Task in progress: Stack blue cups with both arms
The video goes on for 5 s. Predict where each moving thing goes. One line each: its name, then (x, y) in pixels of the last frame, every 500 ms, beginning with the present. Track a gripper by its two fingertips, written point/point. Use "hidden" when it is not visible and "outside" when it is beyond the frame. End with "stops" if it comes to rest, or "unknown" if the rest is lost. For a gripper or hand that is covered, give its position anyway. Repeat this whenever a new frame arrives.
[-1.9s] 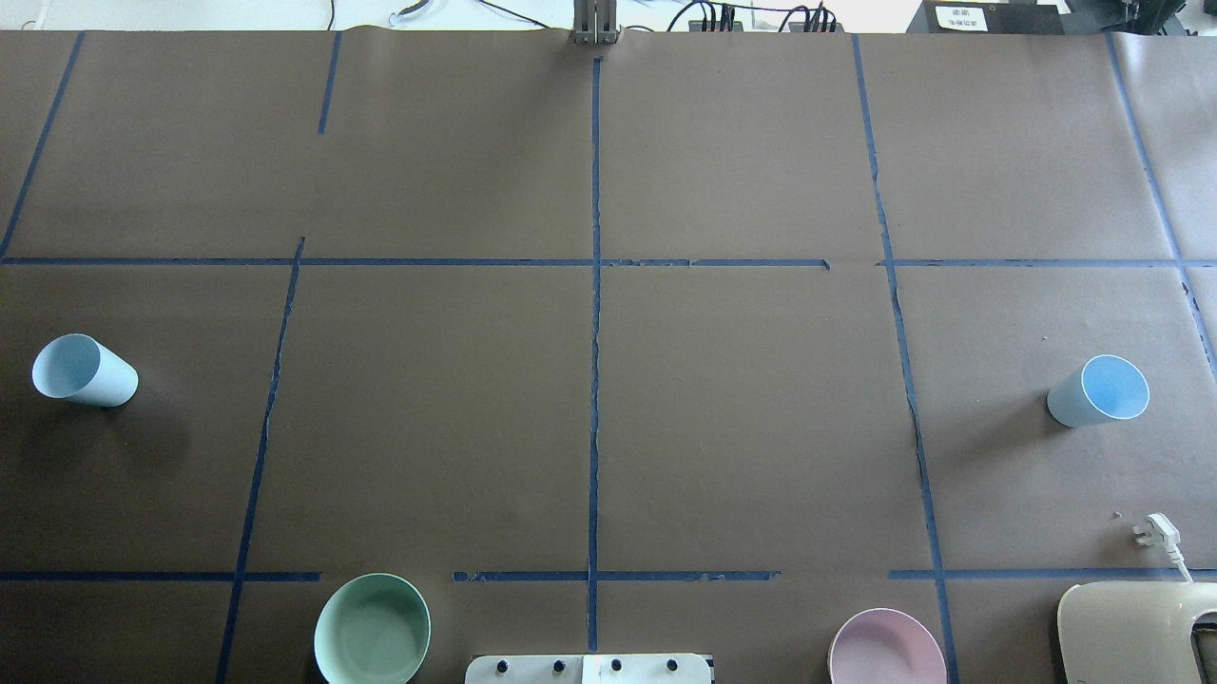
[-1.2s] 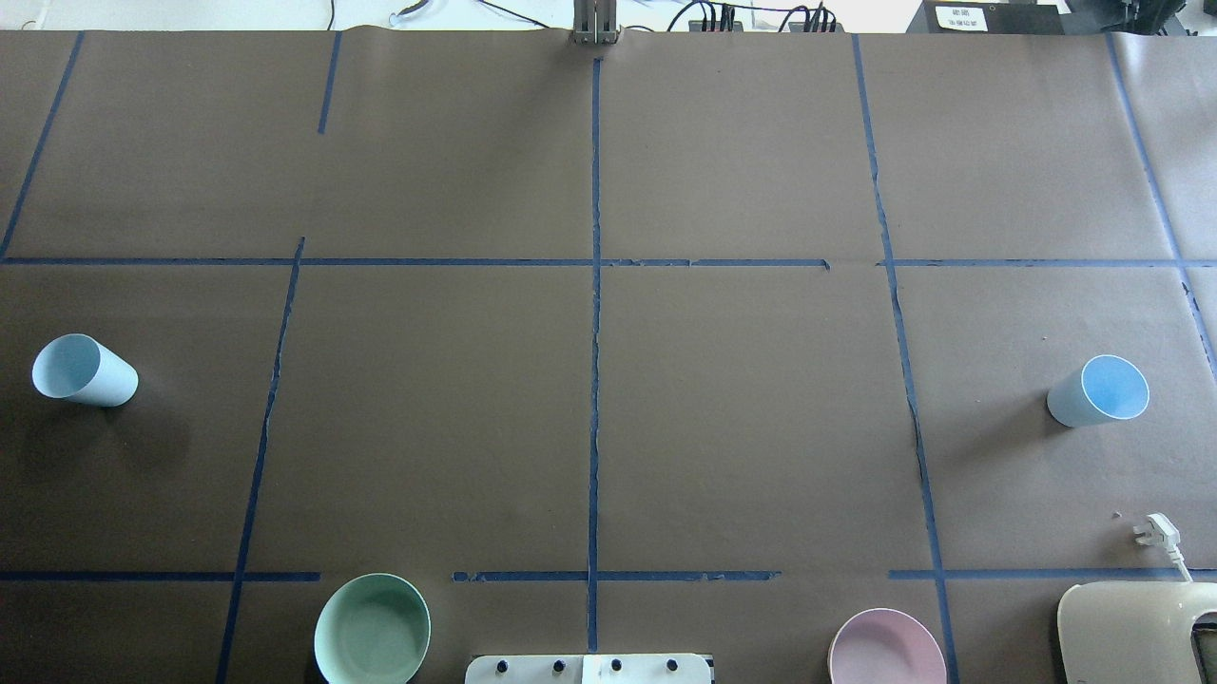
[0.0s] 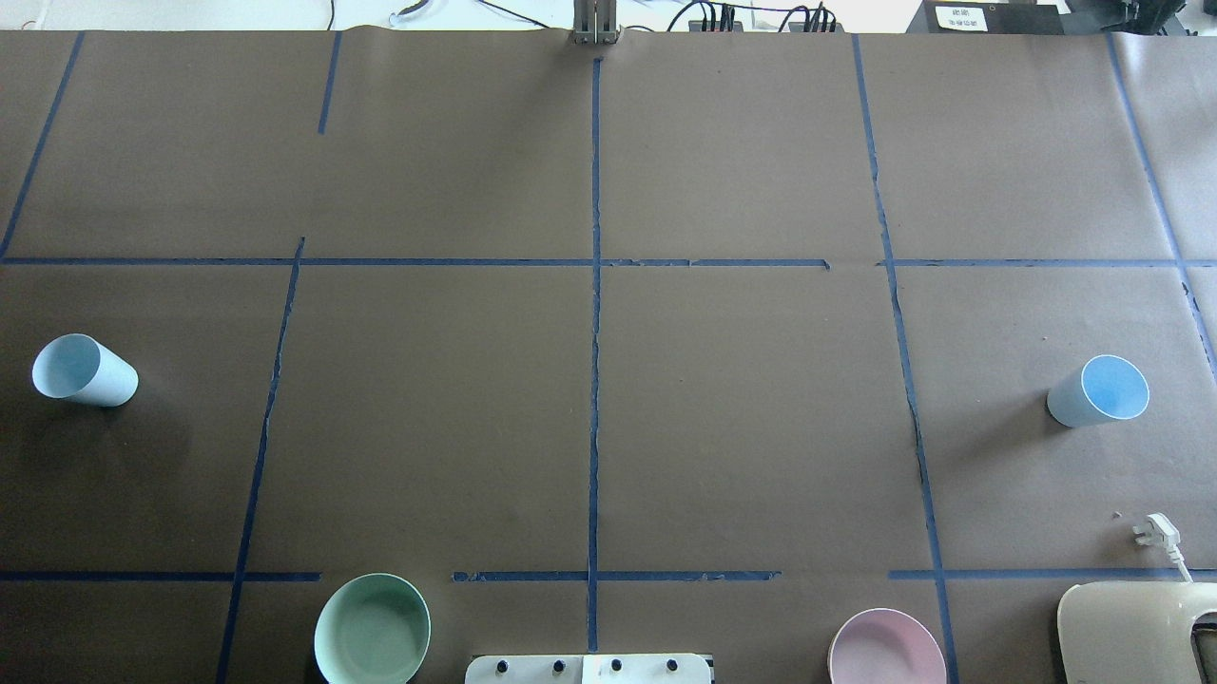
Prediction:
light blue cup: (84, 371) (84, 371) (84, 371) (84, 371) (92, 365) (131, 348) (334, 339) (537, 331) (586, 342) (591, 352) (591, 352)
left gripper: outside (69, 350)/(0, 348) (74, 365)/(4, 362) (74, 374)/(31, 372) (77, 365)/(64, 363) (116, 350)/(104, 348) (316, 343)/(305, 342) (517, 336)/(506, 336) (575, 346)/(550, 347) (596, 344)/(537, 347) (506, 320)/(421, 316)

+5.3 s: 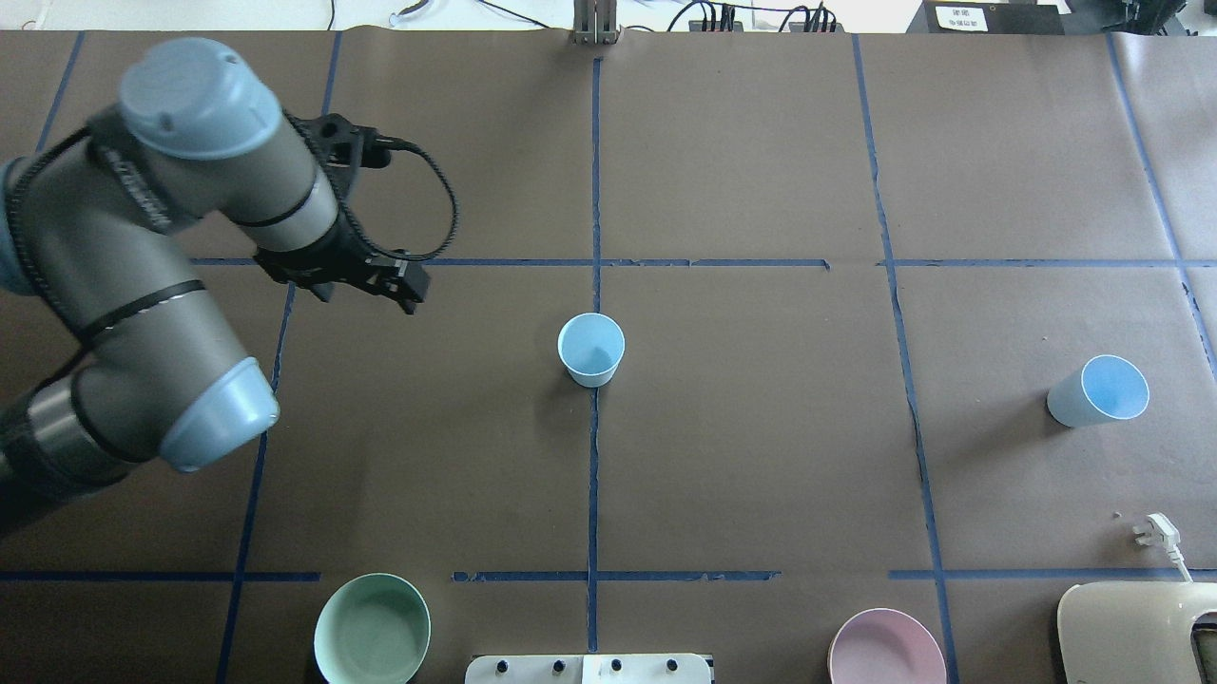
blue cup: (1099, 391) (1099, 391) (1099, 391) (1099, 391) (1099, 391) (1099, 391) (1099, 391) (1101, 393) (1081, 377) (971, 345) (765, 319)
left gripper: (413, 308)/(327, 296) (231, 287)/(150, 266) outside outside outside outside outside outside outside outside outside
right gripper: outside outside outside outside outside (1133, 349)/(1204, 342) (1116, 377)/(1177, 370) (1116, 394)/(1152, 388) (1097, 375)/(1112, 373) (990, 347)/(1003, 346) (788, 326)/(800, 328)

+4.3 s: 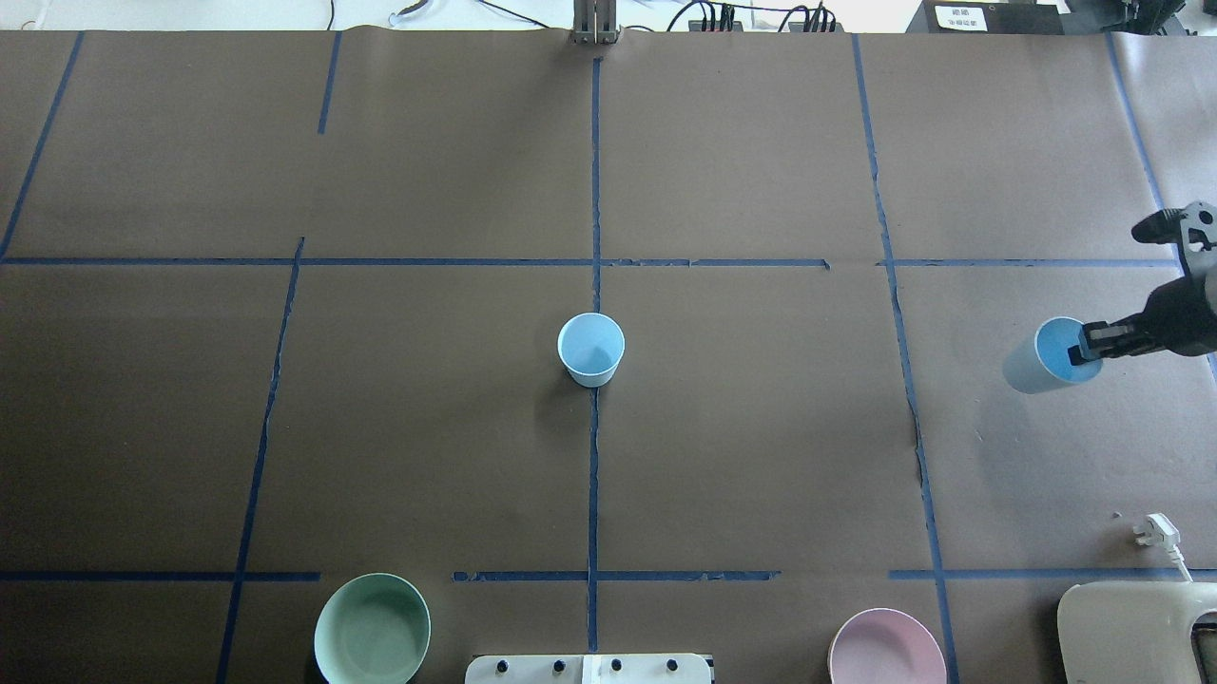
blue cup: (1053, 355) (848, 330) (642, 304) (592, 309) (590, 346) stops
right gripper: (1071, 355)/(1084, 353) (869, 335)/(882, 335) (668, 314)/(679, 317) (617, 320)/(628, 326) (602, 341)/(631, 352) (619, 321)/(675, 338) (750, 267)/(835, 280) (1084, 251)/(1162, 236) outside outside outside

